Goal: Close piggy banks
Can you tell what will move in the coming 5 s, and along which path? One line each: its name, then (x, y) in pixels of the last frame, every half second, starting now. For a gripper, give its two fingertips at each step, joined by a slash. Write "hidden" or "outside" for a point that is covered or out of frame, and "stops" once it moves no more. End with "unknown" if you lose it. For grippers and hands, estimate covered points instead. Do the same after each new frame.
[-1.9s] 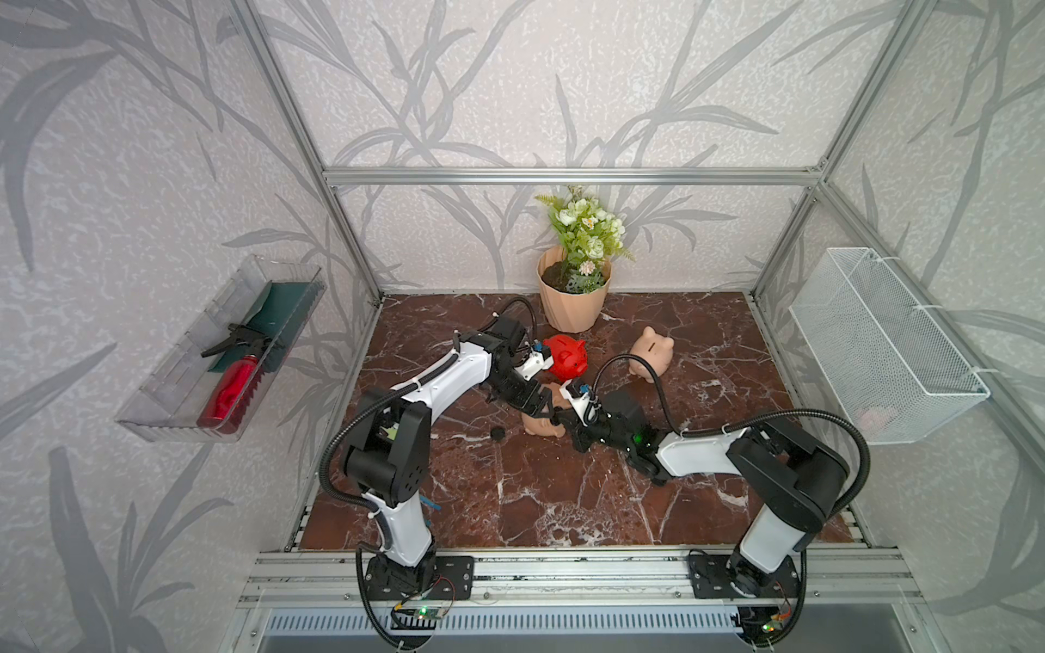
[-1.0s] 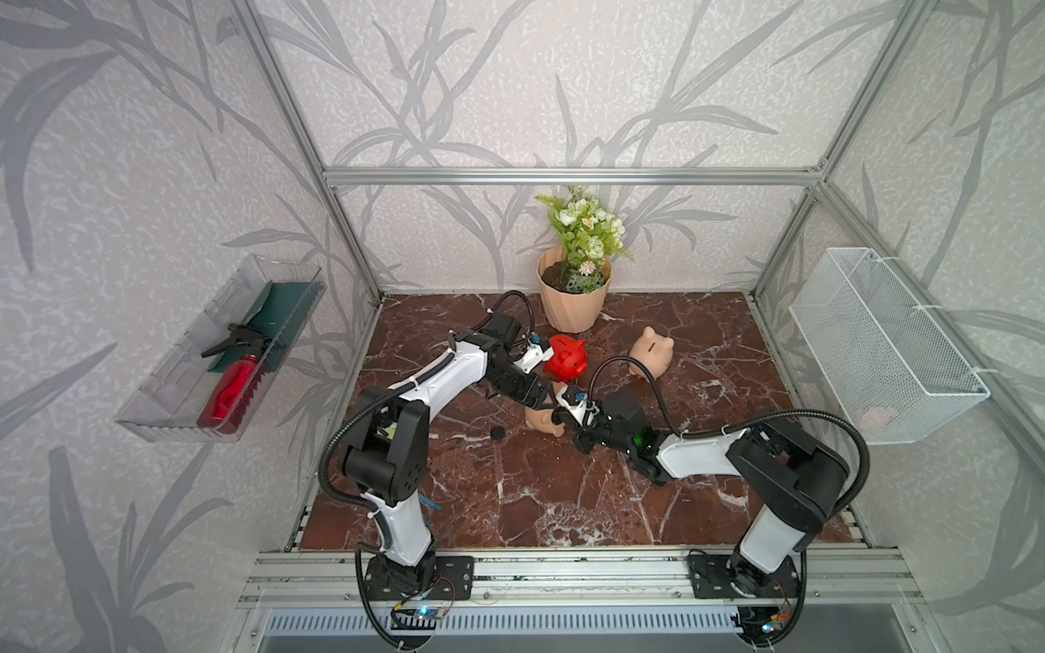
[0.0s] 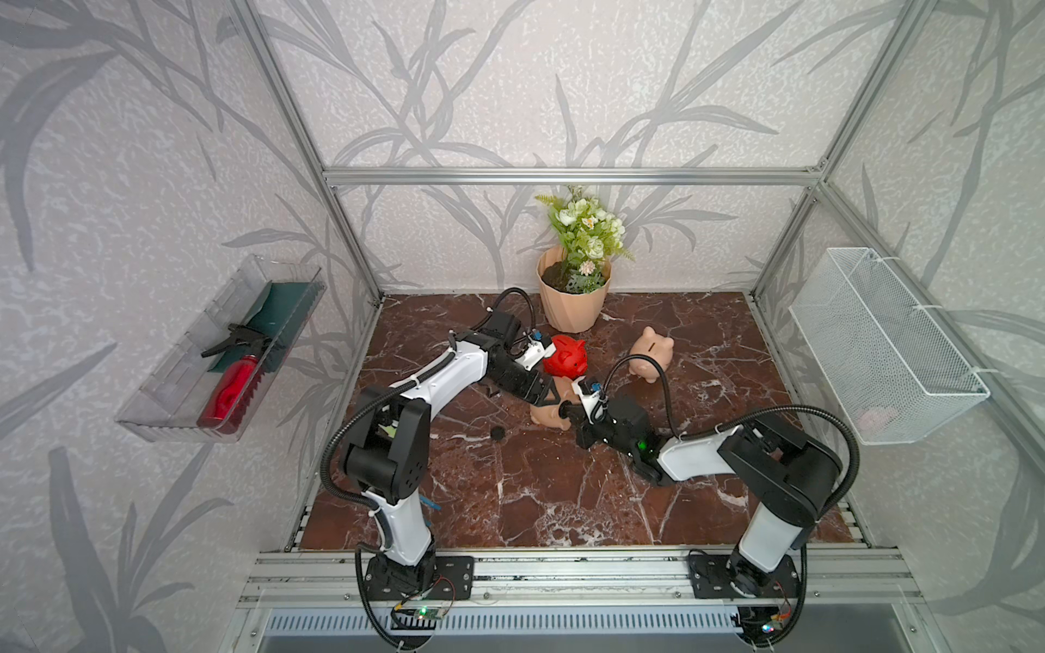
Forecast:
left gripper: (545, 406)/(562, 393) (549, 408)/(563, 395) (549, 407)/(563, 395) (549, 407)/(563, 395) (549, 406)/(563, 395) (550, 409)/(565, 398) (553, 413)/(569, 402) (558, 416)/(575, 403) (567, 419)/(584, 403) (570, 421)/(588, 403) (552, 412)/(568, 394)
right gripper: (563, 415)/(570, 405) (568, 413)/(573, 403) (569, 414)/(573, 404) (570, 415)/(573, 405) (571, 414)/(574, 404) (574, 417)/(578, 407) (579, 423)/(583, 414) (592, 424)/(594, 415) (609, 421)/(611, 413) (618, 420)/(620, 411) (617, 420)/(619, 411)

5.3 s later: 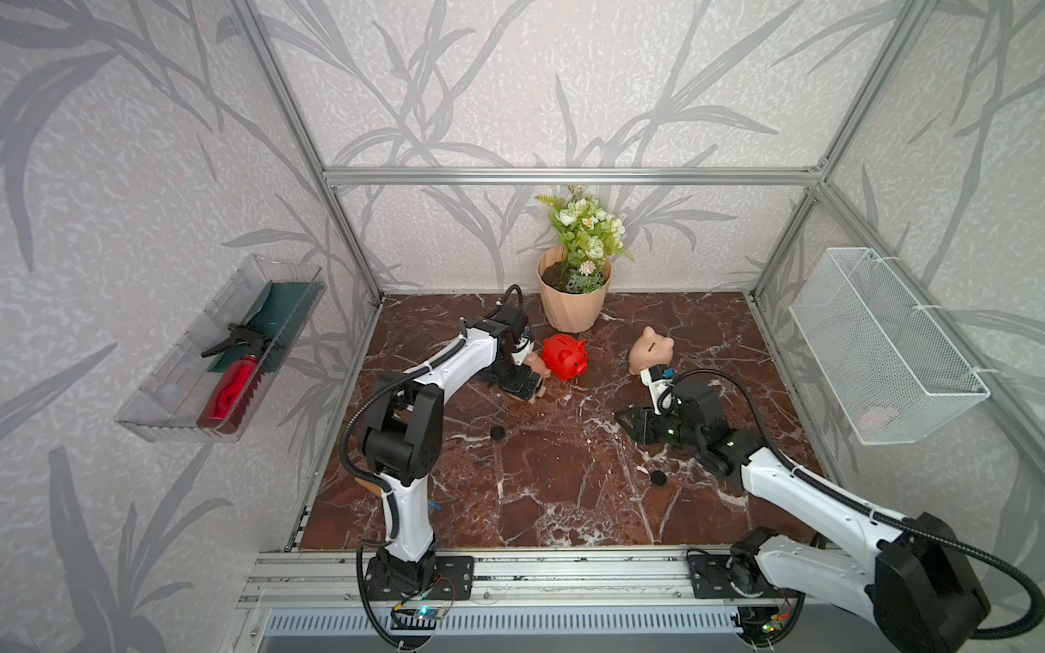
pink piggy bank: (526, 374) (519, 367) (518, 354) stops
red piggy bank: (565, 356) (565, 356) (565, 356) (566, 356) (565, 356) (580, 366) (595, 373) (602, 377) (602, 379) (601, 381) (603, 399)
left gripper: (529, 402)/(544, 382) (521, 389)/(536, 369) (524, 371)/(536, 347) (549, 366)/(564, 345) (564, 363)/(579, 346) (576, 381)/(592, 365) (589, 401)/(607, 384) (589, 402)/(612, 388) (578, 391)/(607, 375) (580, 393)/(610, 375) (587, 410)/(616, 395)
right gripper: (617, 420)/(619, 411) (617, 420)/(619, 411) (619, 418)/(620, 410) (619, 418)/(621, 410) (621, 417)/(623, 407) (624, 416)/(626, 408) (638, 414)/(640, 406) (652, 411)/(654, 403) stops

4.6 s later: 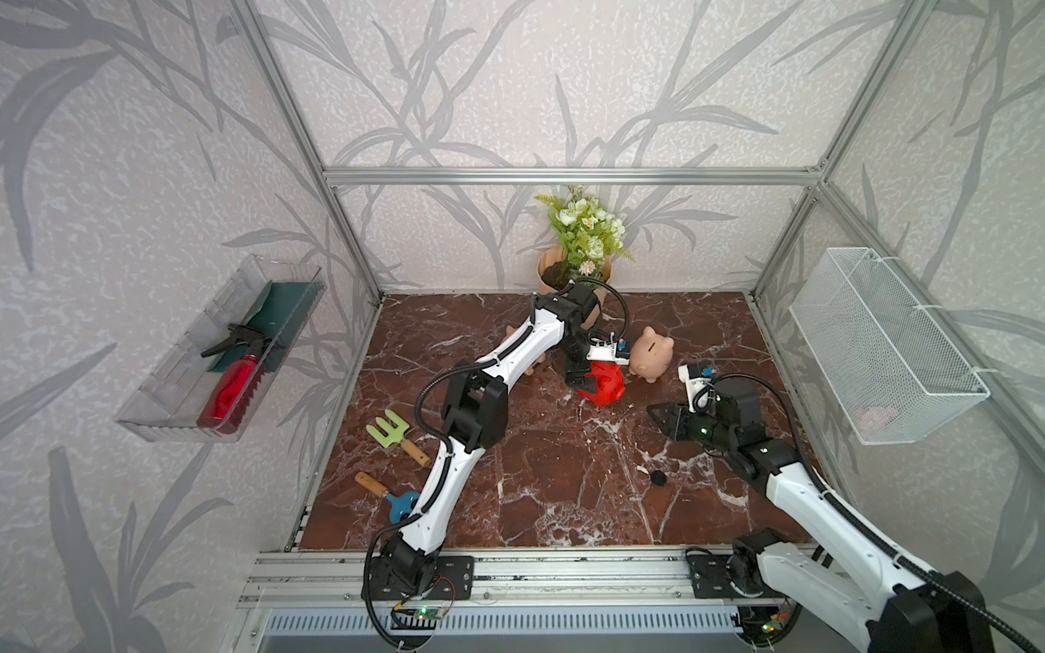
red piggy bank: (601, 382) (604, 403) (609, 426) (608, 426) (607, 425) (606, 424) (606, 423) (603, 421) (594, 414) (583, 405) (572, 397)
left gripper: (581, 393)/(611, 375) (588, 415)/(617, 400) (596, 444)/(621, 431) (597, 442)/(622, 429) (598, 439)/(624, 426) (601, 436)/(627, 423) (608, 432)/(631, 419) (607, 424)/(629, 411) (596, 412)/(616, 399) (581, 398)/(598, 386) (565, 385)/(580, 374)

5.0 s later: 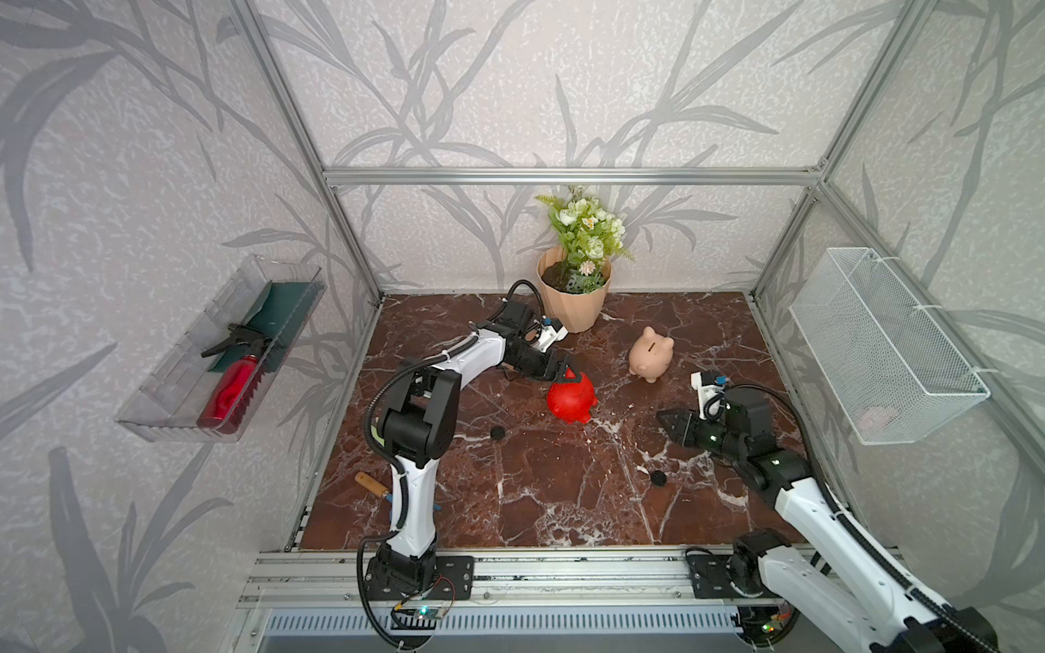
red piggy bank: (572, 397) (565, 397) (562, 398) (556, 403) stops
left gripper: (565, 385)/(580, 374) (560, 385)/(575, 374) (554, 387)/(567, 375) (548, 393)/(563, 381) (527, 382)/(538, 369) (477, 388)/(480, 368) (455, 404)/(455, 379) stops
right gripper: (658, 418)/(660, 410) (656, 420)/(658, 411) (655, 420)/(656, 411) (638, 416)/(640, 408) (595, 424)/(598, 415) (522, 437)/(529, 427) (487, 444)/(498, 435) (486, 447)/(499, 438) (488, 443)/(503, 437) stops

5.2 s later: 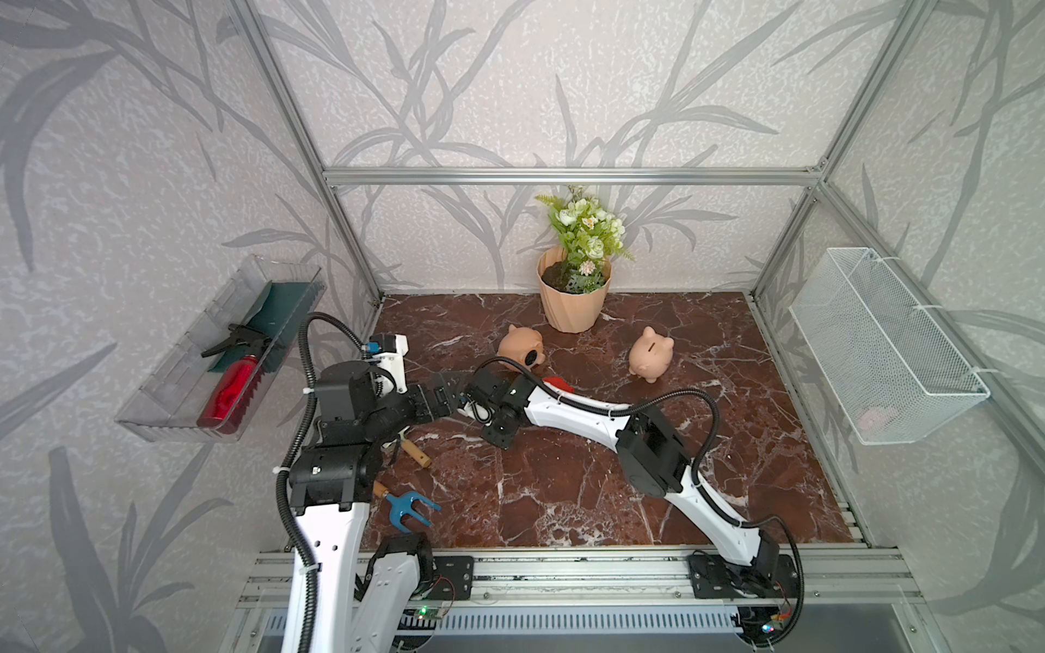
left gripper: (459, 408)/(459, 382) (459, 408)/(459, 382) (459, 408)/(459, 382) (459, 406)/(460, 380) (459, 406)/(461, 380) (461, 403)/(464, 378) (464, 398)/(469, 374) (464, 399)/(469, 374) (468, 400)/(472, 377) (509, 404)/(511, 380) (556, 410)/(562, 388)
right gripper: (491, 441)/(505, 436) (491, 441)/(503, 436) (498, 441)/(509, 436) (519, 442)/(529, 438) (557, 445)/(566, 439) (603, 437)/(611, 432) (606, 454)/(616, 449) (607, 457)/(617, 452) (604, 454)/(614, 449) (614, 446)/(622, 440) (636, 420)/(639, 410)

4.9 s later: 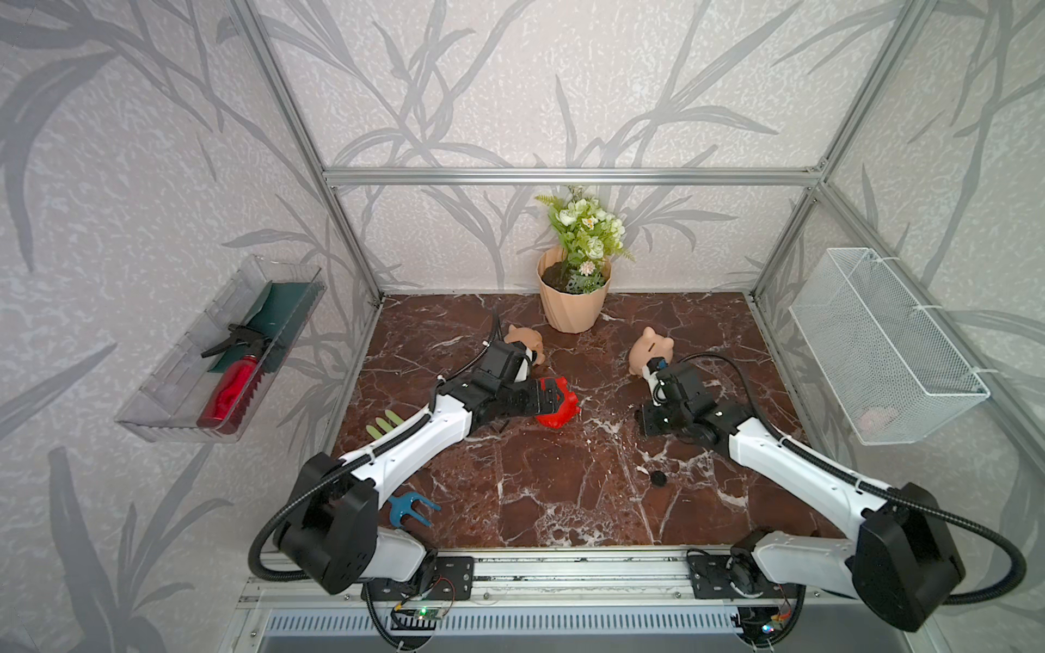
red piggy bank: (552, 402) (552, 404) (549, 404) (551, 403) (556, 404) (563, 408) (571, 411) stops
black round plug: (638, 415) (636, 410) (630, 412) (621, 410) (617, 410) (609, 417) (599, 423) (594, 419) stops
left gripper: (557, 411)/(560, 387) (552, 406)/(566, 390) (551, 404)/(568, 390) (554, 405)/(571, 393) (558, 405)/(574, 393) (564, 409)/(578, 395) stops
right gripper: (637, 421)/(640, 411) (634, 415)/(637, 406) (628, 417)/(631, 408) (620, 415)/(624, 406) (617, 415)/(620, 405) (609, 422)/(612, 412) (599, 428)/(602, 418) (594, 424)/(598, 414) stops

